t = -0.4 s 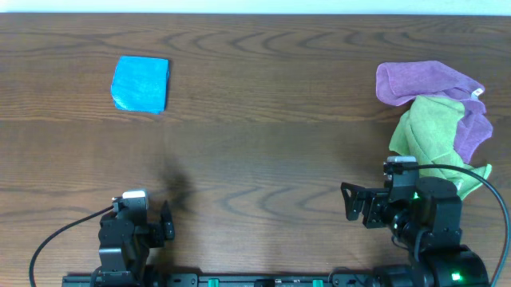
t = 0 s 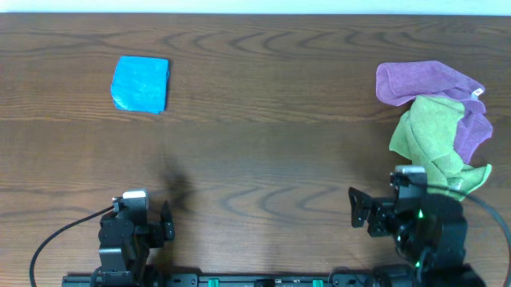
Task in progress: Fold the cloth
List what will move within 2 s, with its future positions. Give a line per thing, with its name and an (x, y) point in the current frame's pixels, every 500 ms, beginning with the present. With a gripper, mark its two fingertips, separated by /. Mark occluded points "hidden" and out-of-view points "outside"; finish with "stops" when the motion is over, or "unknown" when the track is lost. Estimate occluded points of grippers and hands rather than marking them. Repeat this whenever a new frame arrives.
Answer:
robot's right gripper: (351, 190)/(393, 188) (352, 199)/(393, 196) (356, 200)/(398, 200) stops

